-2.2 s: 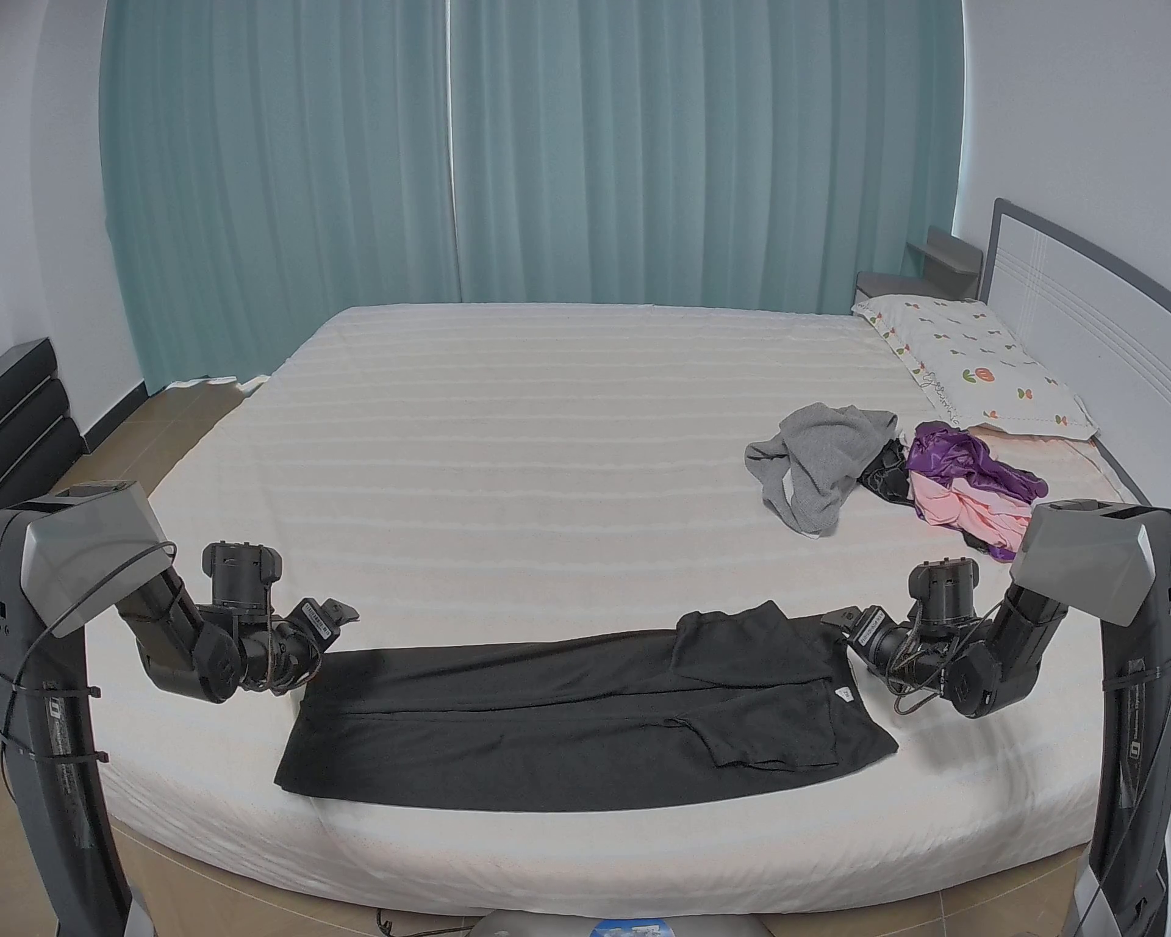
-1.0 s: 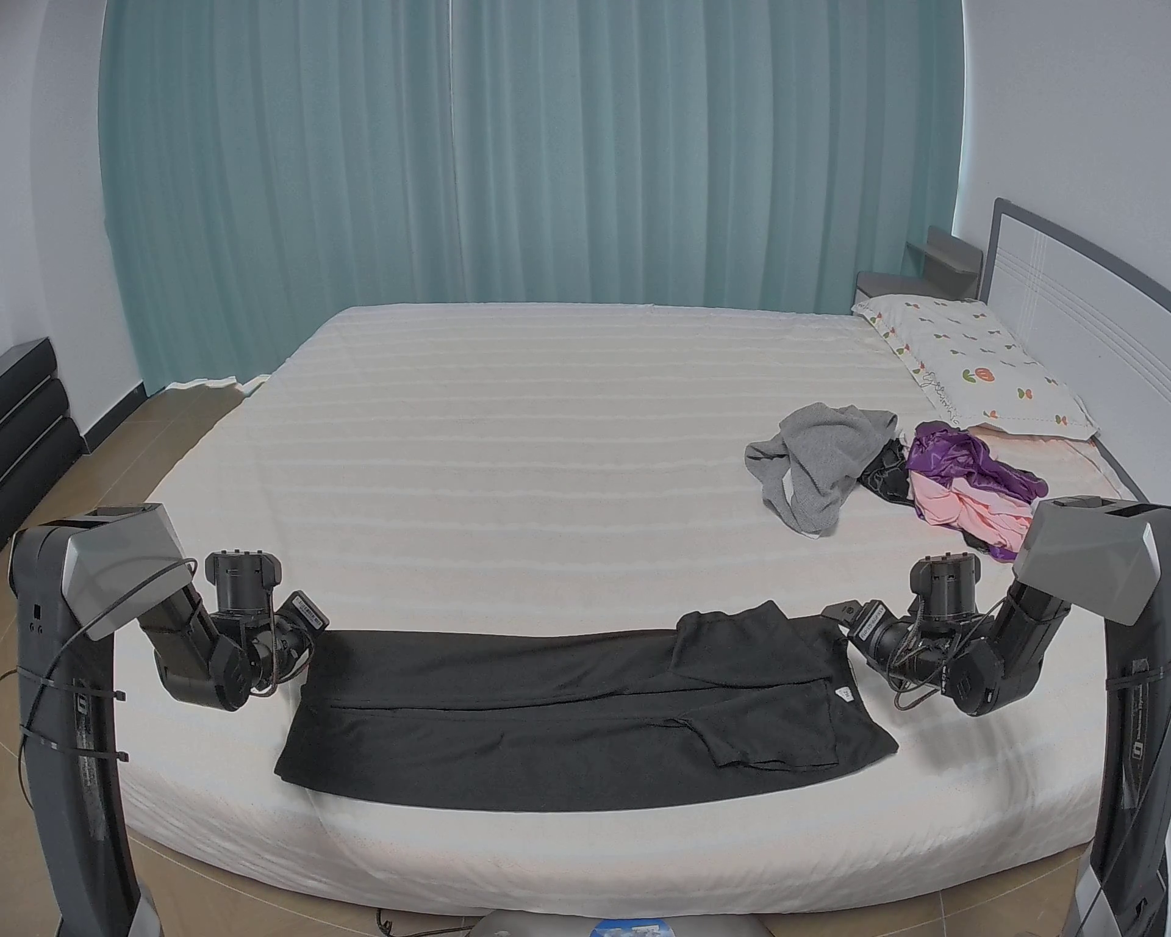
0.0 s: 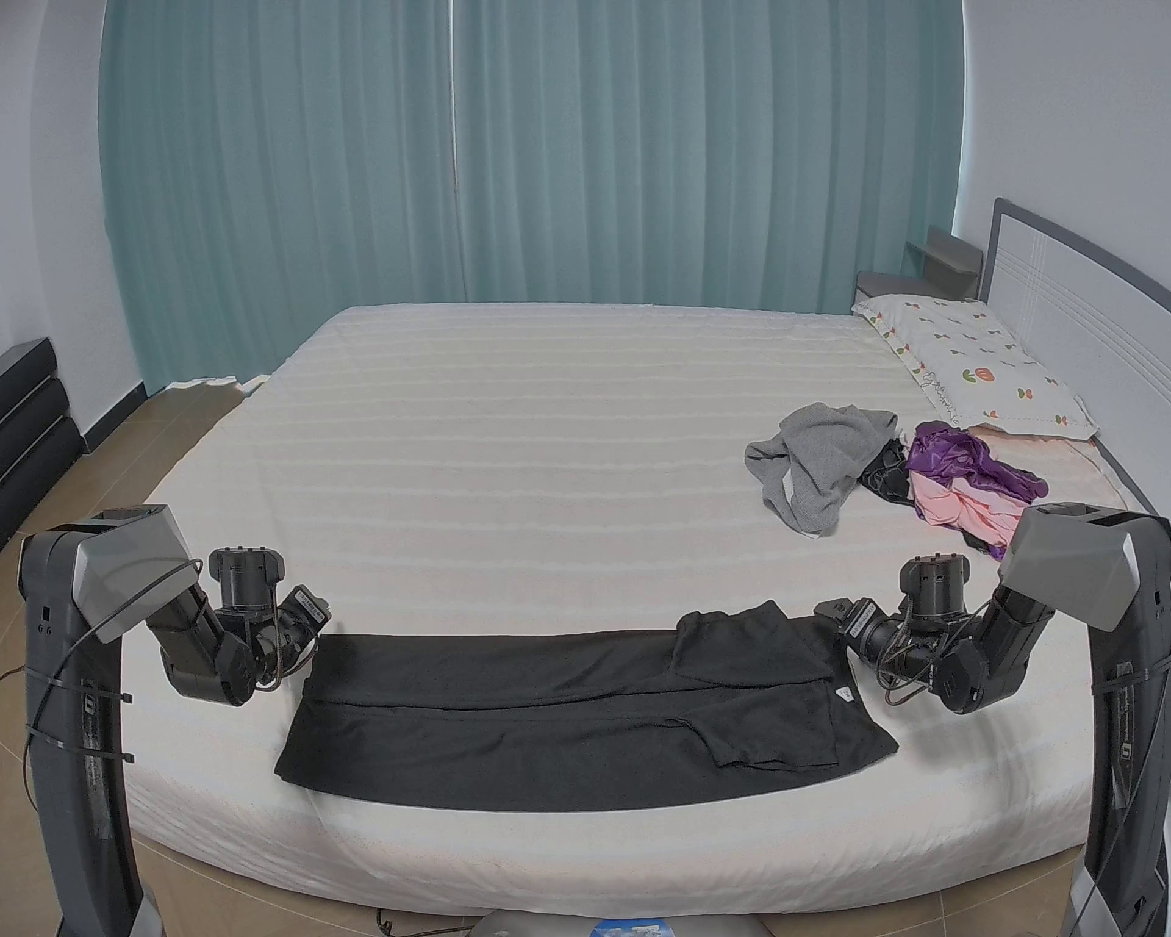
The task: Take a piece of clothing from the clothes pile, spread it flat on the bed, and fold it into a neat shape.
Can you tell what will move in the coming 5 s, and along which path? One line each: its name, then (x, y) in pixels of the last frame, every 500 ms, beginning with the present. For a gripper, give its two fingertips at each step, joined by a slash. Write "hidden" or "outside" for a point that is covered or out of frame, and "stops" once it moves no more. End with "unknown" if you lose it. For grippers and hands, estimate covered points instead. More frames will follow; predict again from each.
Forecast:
black garment: (585, 710) (585, 710) (587, 697) (587, 688) (587, 686) (587, 686) (587, 686) (585, 706) (585, 712) (585, 719) (585, 725)
robot's left gripper: (301, 633)/(323, 608) (291, 652)/(330, 597) (289, 681)/(328, 619) (293, 696)/(332, 634) (293, 709)/(333, 648) (292, 713)/(332, 652) (292, 702)/(328, 639) (297, 692)/(328, 624) stops
robot's right gripper: (820, 611)/(863, 656) (827, 603)/(870, 650) (809, 615)/(854, 670) (805, 624)/(849, 679) (807, 639)/(853, 687) (811, 644)/(856, 691) (809, 631)/(853, 678) (799, 610)/(846, 654) (764, 619)/(817, 650) (788, 656)/(806, 666) (815, 668)/(818, 670)

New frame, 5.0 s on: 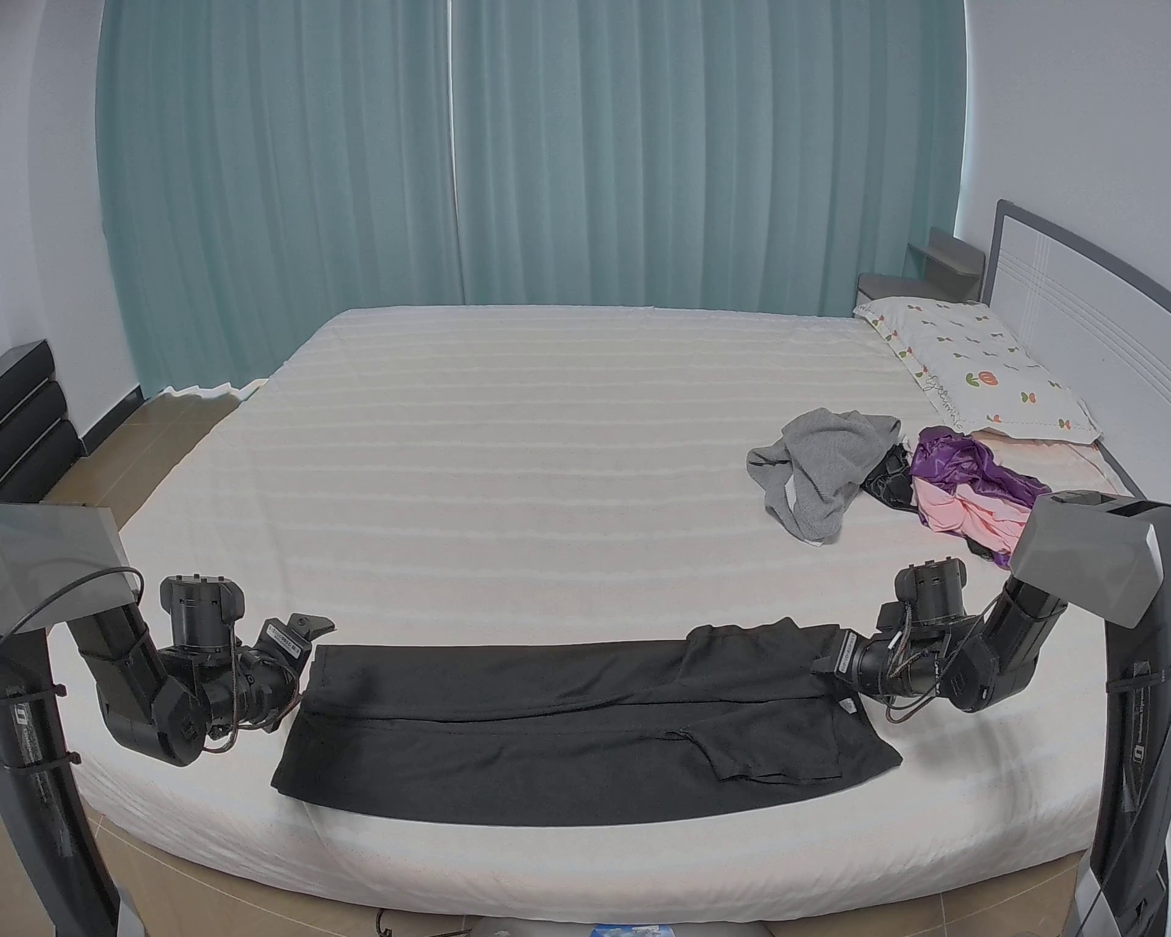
robot's left gripper: (299, 695)/(330, 628) (299, 690)/(330, 623) (303, 664)/(352, 616) (301, 688)/(359, 659) (296, 702)/(356, 680) (292, 708)/(355, 692) (299, 702)/(361, 681) (311, 704)/(375, 687) (334, 698)/(339, 696) (314, 681)/(319, 680) (317, 676)/(322, 674)
robot's right gripper: (815, 668)/(818, 670) (799, 659)/(836, 677) (790, 633)/(842, 664) (789, 633)/(840, 664) (788, 637)/(840, 668) (788, 638)/(840, 669) (788, 638)/(840, 669) (788, 637)/(840, 668) (796, 626)/(846, 659) (815, 589)/(860, 632) (828, 568)/(869, 614)

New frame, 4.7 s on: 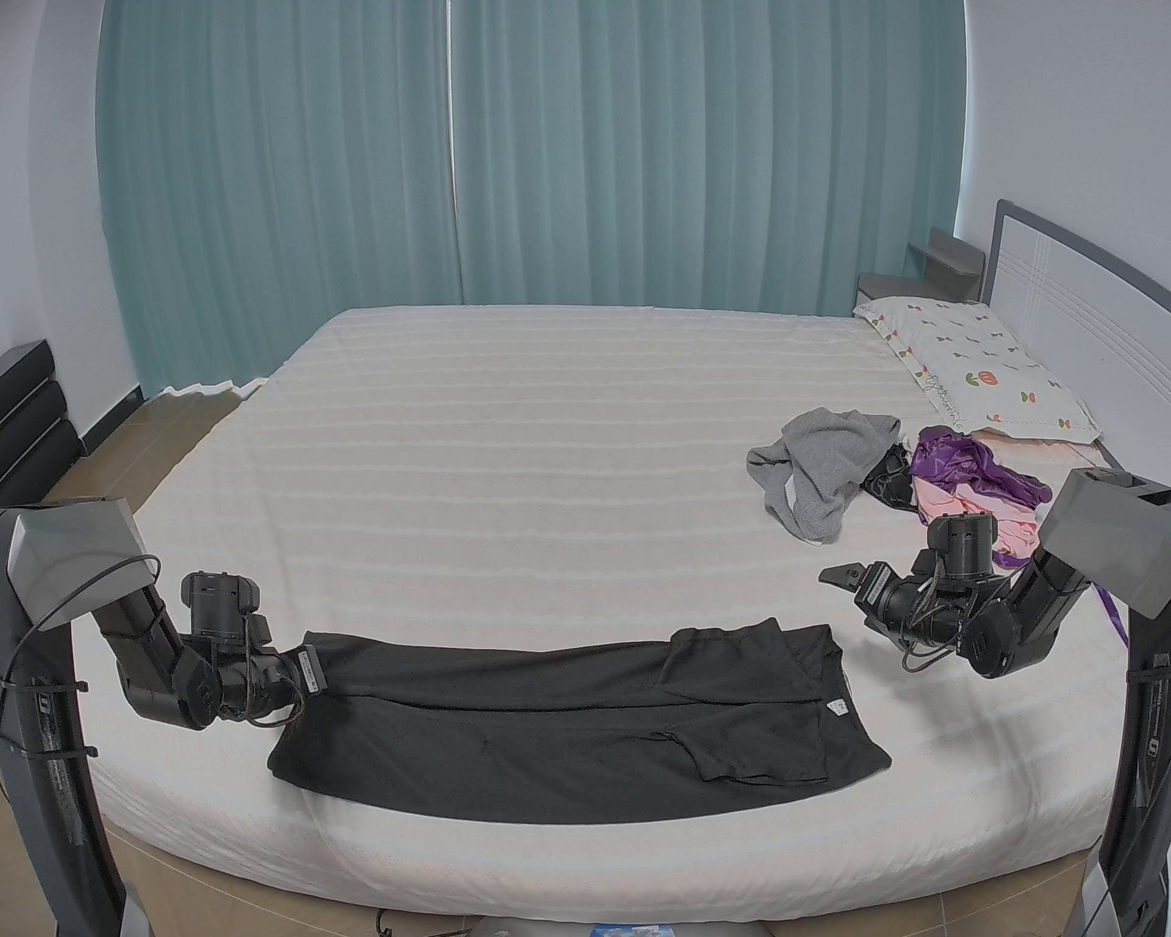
black garment: (578, 723) (576, 703) (555, 703) (535, 703) (509, 703) (466, 704) (445, 708) (453, 708) (467, 708) (540, 709) (613, 710)
robot's left gripper: (315, 680)/(320, 678) (319, 667)/(324, 665) (332, 656)/(337, 653) (366, 645)/(372, 642) (426, 649)/(432, 645) (498, 634)/(504, 630) (513, 660)/(552, 636) (472, 670)/(538, 609) (391, 672)/(430, 593) (358, 676)/(389, 598) (362, 682)/(394, 606)
robot's right gripper: (822, 579)/(866, 622) (828, 568)/(869, 613) (825, 572)/(867, 617) (822, 574)/(864, 619) (817, 578)/(859, 622) (814, 581)/(857, 625) (809, 585)/(853, 629) (796, 594)/(842, 637) (738, 626)/(795, 663) (701, 670)/(766, 695) (674, 718)/(748, 730)

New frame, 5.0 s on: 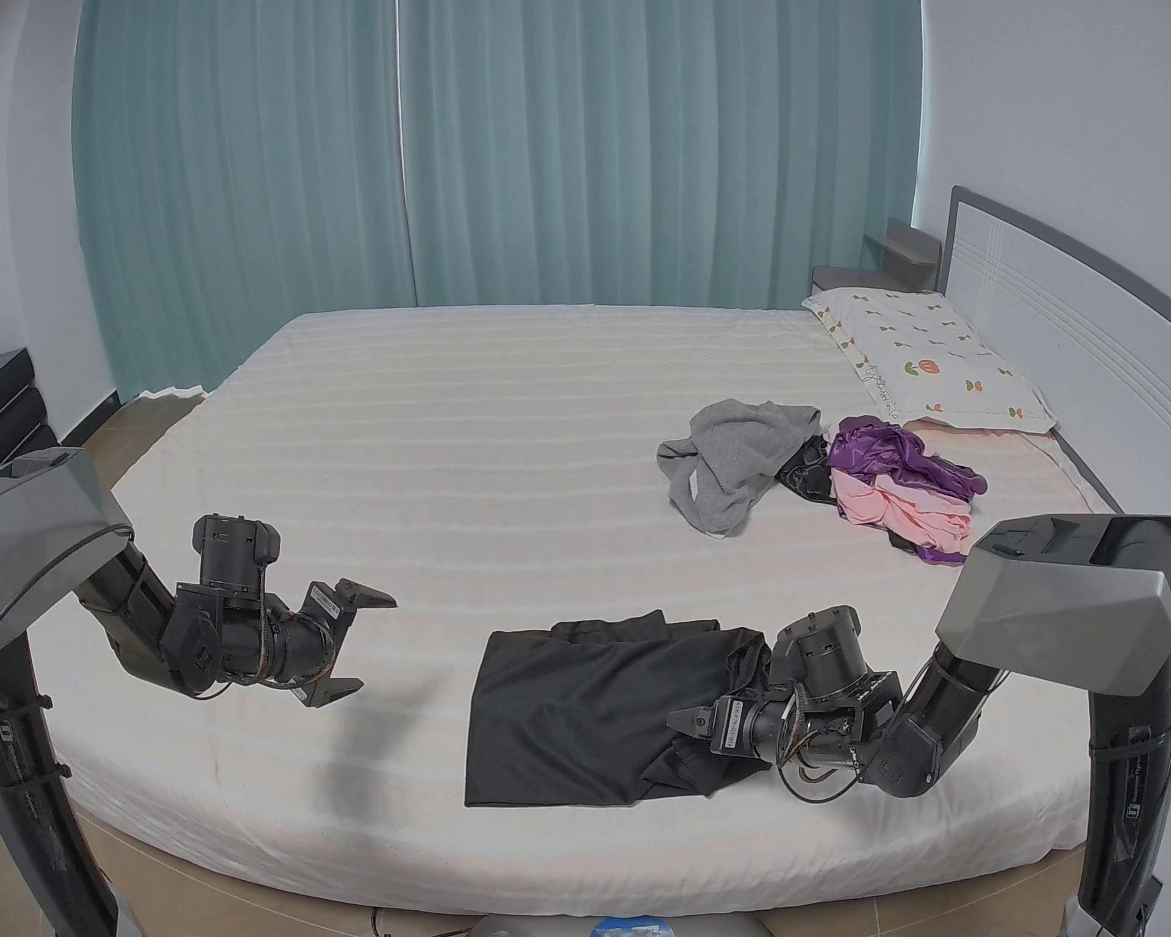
black garment: (613, 710) (630, 716) (645, 721) stops
robot's left gripper: (362, 682)/(394, 606) (360, 690)/(395, 615) (360, 691)/(395, 617) (360, 691)/(395, 617) (360, 691)/(396, 618) (360, 694)/(397, 621) (359, 694)/(396, 622) (361, 696)/(399, 624) (363, 701)/(403, 631) (390, 670)/(433, 601) (466, 646)/(526, 595)
robot's right gripper: (674, 718)/(748, 730) (712, 741)/(795, 735) (800, 765)/(880, 754) (799, 730)/(875, 730) (752, 727)/(824, 734) (813, 759)/(817, 760) (792, 707)/(837, 716) (740, 627)/(800, 655) (746, 629)/(789, 650) (776, 623)/(779, 625) (777, 621)/(780, 622)

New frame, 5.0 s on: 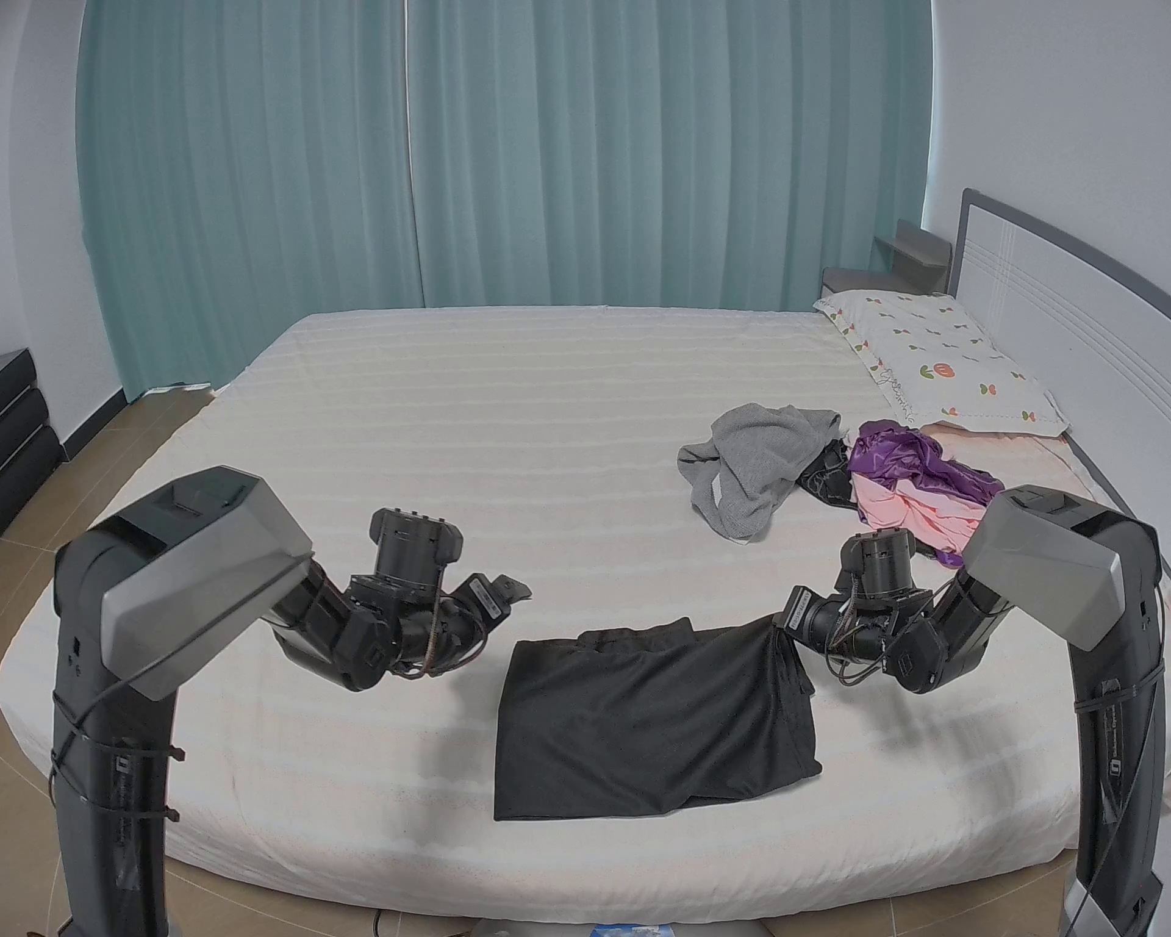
robot's left gripper: (466, 646)/(526, 595) (491, 664)/(554, 621) (516, 648)/(528, 640) (495, 642)/(498, 640) (473, 640)/(476, 637) (462, 651)/(493, 628) (438, 673)/(493, 617) (417, 709)/(467, 646) stops
robot's right gripper: (777, 621)/(780, 622) (773, 627)/(776, 629) (771, 623)/(774, 624) (771, 616)/(774, 618) (766, 603)/(769, 605) (746, 600)/(783, 621) (743, 632)/(800, 658) (752, 745)/(814, 749) (798, 769)/(803, 769) (804, 771)/(822, 770) (764, 757)/(824, 757)

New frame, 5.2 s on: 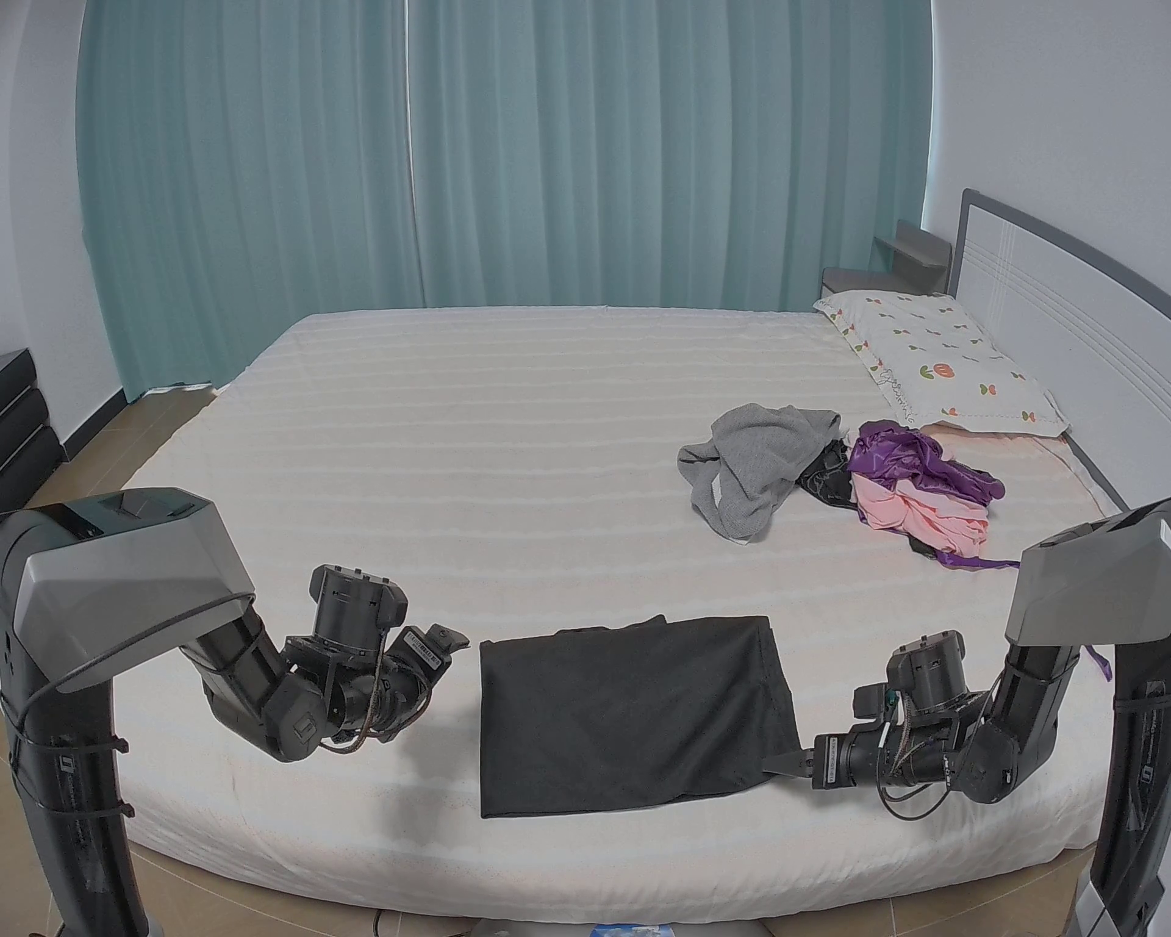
robot's left gripper: (413, 708)/(463, 644) (413, 709)/(463, 646) (413, 710)/(463, 647) (412, 711)/(463, 647) (412, 711)/(462, 648) (414, 711)/(466, 648) (427, 672)/(485, 620) (461, 650)/(520, 603) (497, 642)/(508, 635) (487, 629)/(491, 626) (476, 639)/(502, 618)
robot's right gripper: (767, 763)/(811, 762) (798, 767)/(802, 767) (773, 749)/(831, 749) (740, 610)/(796, 636) (725, 591)/(775, 626) (750, 616)/(755, 619) (765, 604)/(768, 606) (763, 604)/(766, 606) (762, 601)/(765, 602) (764, 601)/(767, 603) (748, 594)/(780, 617)

